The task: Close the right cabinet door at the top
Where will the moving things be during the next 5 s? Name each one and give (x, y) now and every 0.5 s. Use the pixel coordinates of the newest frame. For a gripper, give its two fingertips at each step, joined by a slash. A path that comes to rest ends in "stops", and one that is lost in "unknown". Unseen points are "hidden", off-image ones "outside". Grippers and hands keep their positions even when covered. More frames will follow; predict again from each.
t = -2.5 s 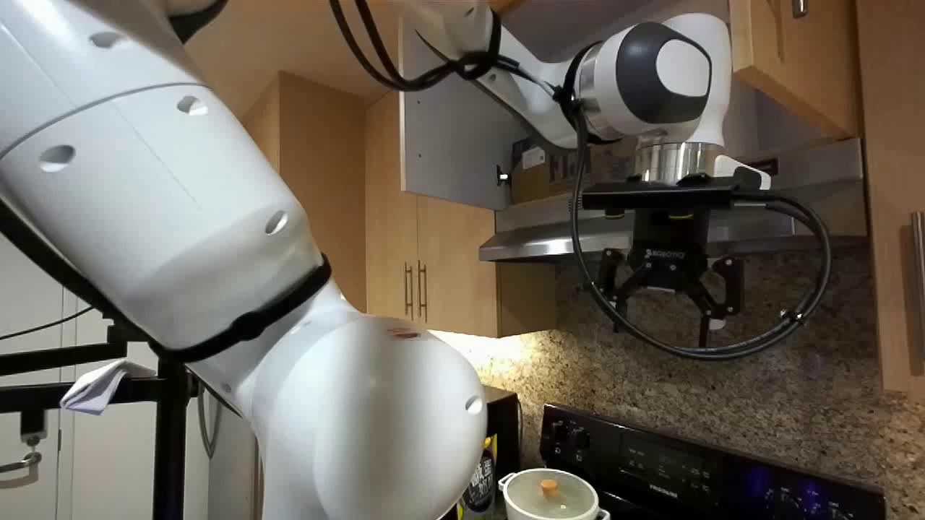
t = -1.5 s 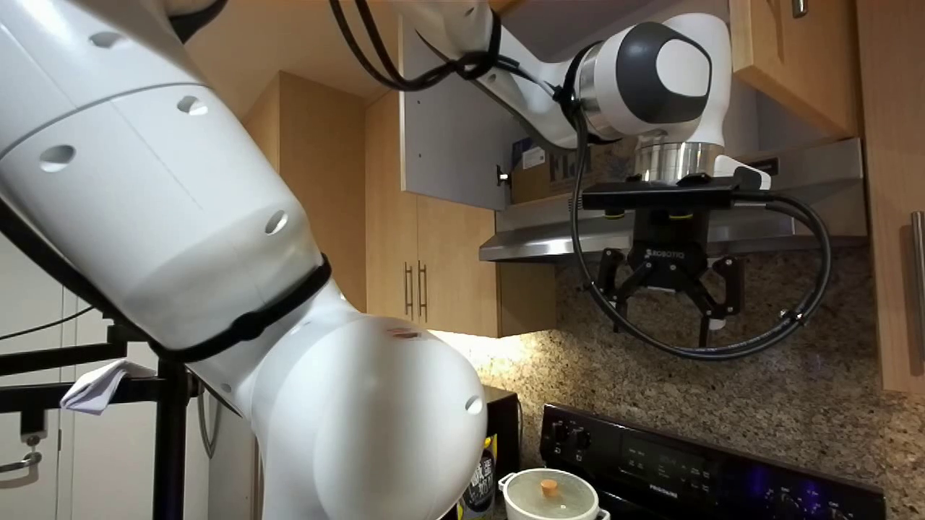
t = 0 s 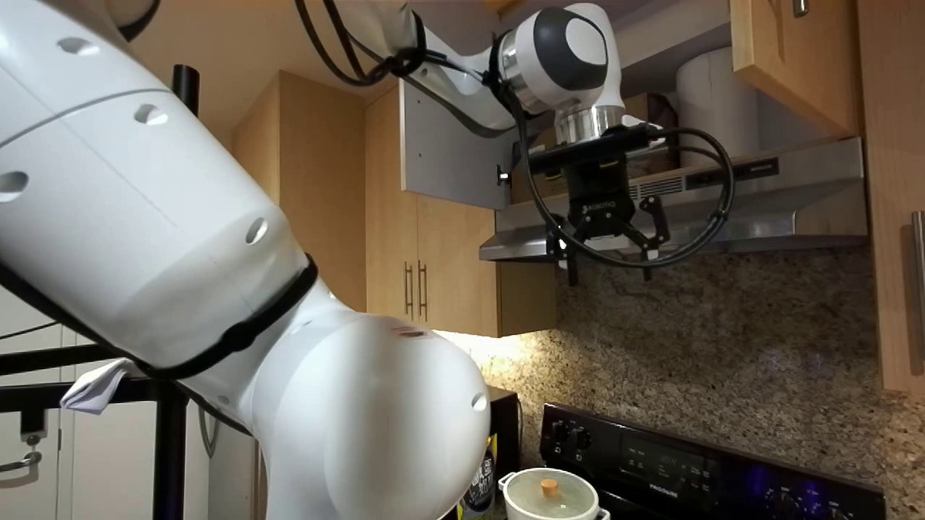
gripper: (647, 282)/(579, 288) (628, 220)/(564, 241) (614, 161)/(554, 195) (595, 102)/(537, 146) (575, 53)/(519, 107) outside/(535, 28) outside outside outside outside outside

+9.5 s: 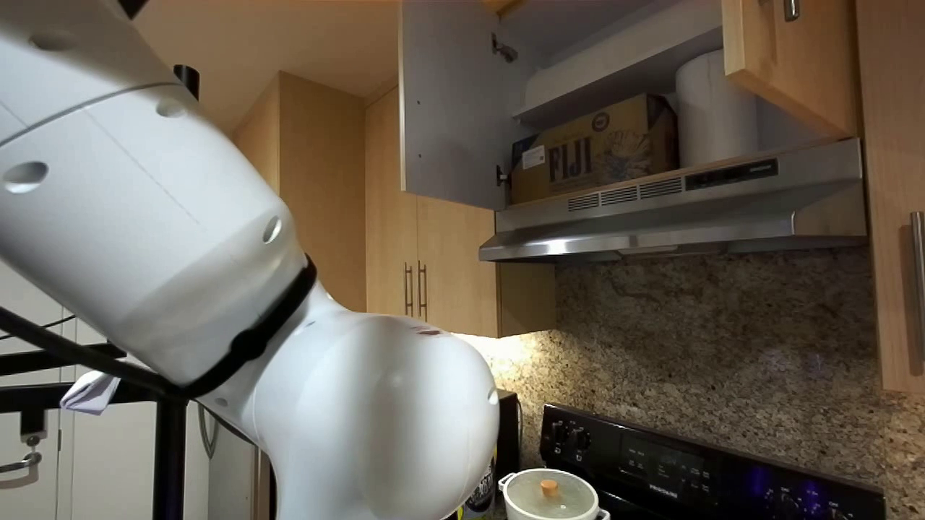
wooden cabinet door with metal handle: (791, 32) (791, 32) (778, 33) (765, 35) (752, 38) (738, 41) (729, 44) stops
gripper: outside outside outside outside/(631, 12) (661, 0)/(597, 33) (634, 15)/(579, 45) (619, 24)/(567, 52) outside outside outside outside

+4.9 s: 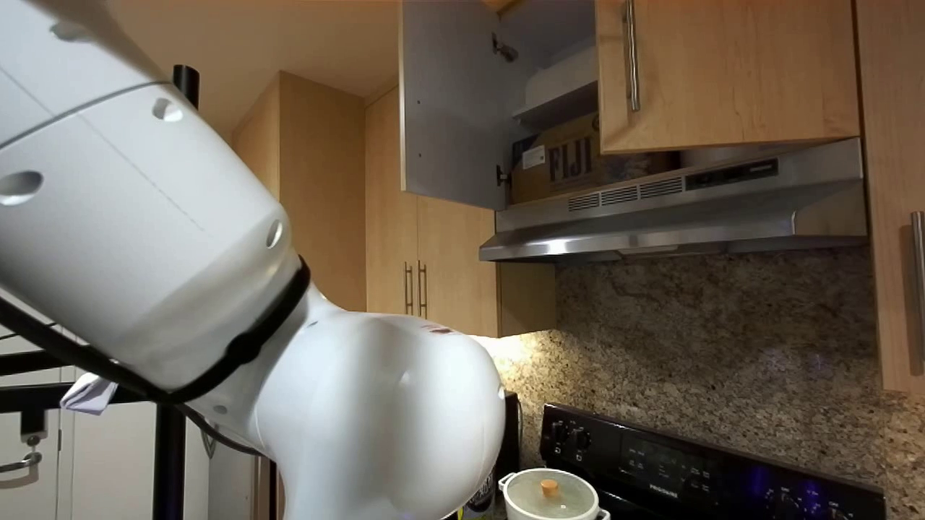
gripper: outside outside outside outside/(599, 25) (678, 11)/(621, 41) (648, 15)/(593, 38) (644, 46)/(592, 63) (644, 68)/(595, 82) (641, 88)/(595, 99) (629, 90)/(584, 100) (640, 51)/(591, 69)

